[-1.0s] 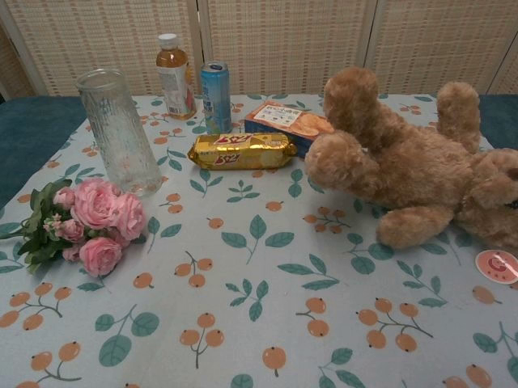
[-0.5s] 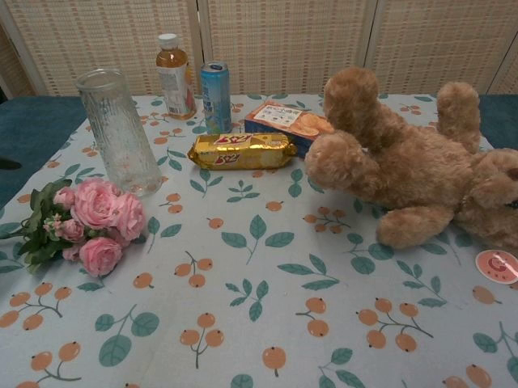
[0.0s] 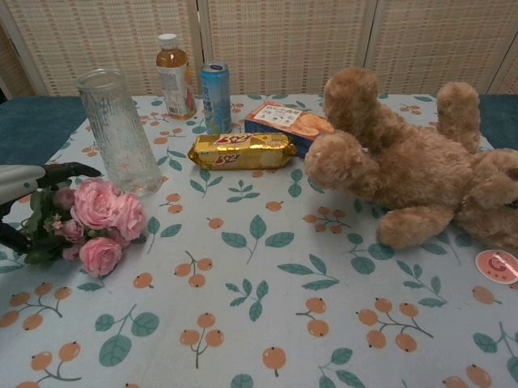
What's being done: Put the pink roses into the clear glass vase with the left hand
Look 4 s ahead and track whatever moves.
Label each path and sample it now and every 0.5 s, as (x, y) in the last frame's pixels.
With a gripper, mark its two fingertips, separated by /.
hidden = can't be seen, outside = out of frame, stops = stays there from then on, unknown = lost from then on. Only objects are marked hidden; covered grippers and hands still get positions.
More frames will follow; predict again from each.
pink rose bouquet: (76, 226) (78, 229) (71, 212) hidden hidden (47, 0) (88, 9) (90, 33) (73, 46)
left gripper: (100, 174)/(55, 255) (115, 188)/(81, 251) (101, 187)/(84, 223) outside outside outside outside (87, 29)/(99, 34) (58, 52)/(72, 63)

